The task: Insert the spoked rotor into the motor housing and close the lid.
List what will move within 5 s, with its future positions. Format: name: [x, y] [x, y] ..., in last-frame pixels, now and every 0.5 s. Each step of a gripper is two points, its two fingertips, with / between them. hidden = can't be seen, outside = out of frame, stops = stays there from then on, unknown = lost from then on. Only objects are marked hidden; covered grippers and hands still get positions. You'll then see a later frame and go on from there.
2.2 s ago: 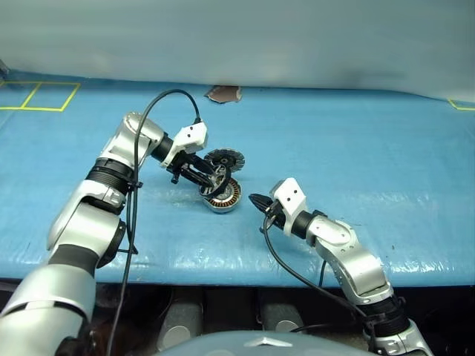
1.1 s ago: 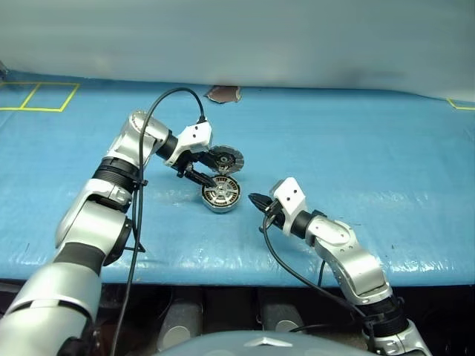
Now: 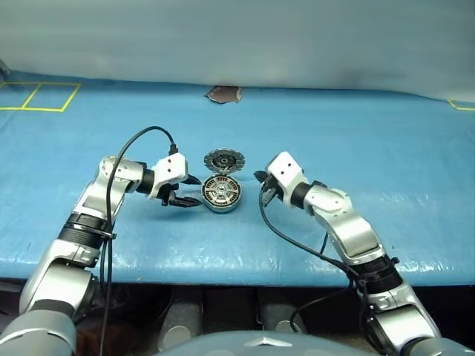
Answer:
round metal lid: [224, 160] [221, 163] [219, 179] [218, 190] stops
left gripper: [203, 203]/[201, 183] [196, 195]/[190, 177] [187, 185]/[178, 169] [191, 183]/[181, 168] [197, 186]/[186, 172] [197, 185]/[186, 172] [197, 185]/[185, 171] [197, 185]/[185, 172] [197, 187]/[185, 174] [197, 183]/[191, 177] [200, 184]/[199, 181]
right gripper: [254, 174]/[256, 172] [232, 155]/[235, 153] [216, 168]/[218, 166] [210, 186]/[213, 184] [210, 189]/[216, 181] [206, 195]/[222, 175] [207, 197]/[223, 177] stops

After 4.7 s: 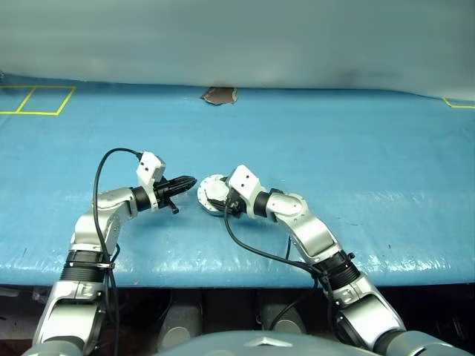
round motor housing: [217, 197] [217, 197] [219, 197] [223, 196] [226, 196] [228, 197] [227, 197] [225, 195] [231, 186] [246, 154] [240, 142]
round metal lid: [217, 193] [217, 193] [219, 193] [223, 192] [226, 192] [228, 193] [227, 193] [225, 192] [231, 182] [246, 151] [240, 138]
left gripper: [197, 181]/[195, 179] [203, 185]/[201, 183] [206, 187]/[204, 185] [208, 189]/[206, 186] [212, 190]/[210, 187] [214, 191]/[212, 189] [213, 192]/[210, 190] [210, 193]/[208, 191] [208, 179]/[206, 182] [207, 165]/[207, 171] [212, 154]/[216, 168]
right gripper: [207, 200]/[220, 179] [207, 200]/[220, 179] [209, 200]/[222, 179] [210, 191]/[229, 167] [226, 193]/[247, 183] [234, 195]/[242, 199] [238, 194]/[242, 202] [238, 190]/[241, 199] [246, 179]/[249, 188] [263, 150]/[265, 161] [259, 137]/[260, 150]

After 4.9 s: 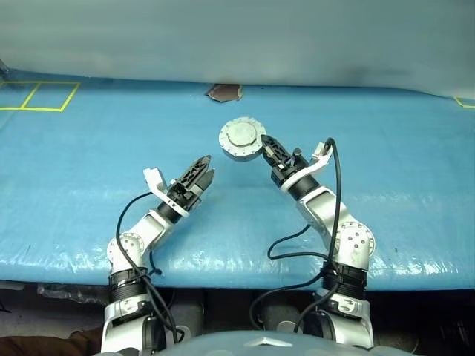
round motor housing: [243, 140] [230, 152] [220, 159] [217, 160] [183, 158] [160, 157] [156, 158] [151, 162] [158, 160] [158, 160] [154, 161]
round metal lid: [243, 136] [230, 148] [220, 155] [216, 157] [182, 156] [160, 154] [156, 155] [150, 158] [157, 156] [157, 156] [154, 156]
left gripper: [210, 156]/[215, 169] [221, 148]/[221, 166] [228, 146]/[226, 164] [224, 148]/[222, 166] [188, 146]/[188, 162] [162, 141]/[163, 158] [156, 139]/[157, 157] [148, 146]/[145, 159] [149, 128]/[125, 134] [189, 165]/[165, 155] [243, 228]/[233, 200]
right gripper: [261, 135]/[263, 148] [249, 146]/[252, 159] [241, 150]/[246, 163] [250, 139]/[254, 152] [260, 136]/[262, 148] [258, 144]/[260, 156] [240, 165]/[247, 171] [217, 200]/[232, 194] [229, 192]/[244, 181] [244, 198]/[261, 182] [257, 211]/[276, 191]

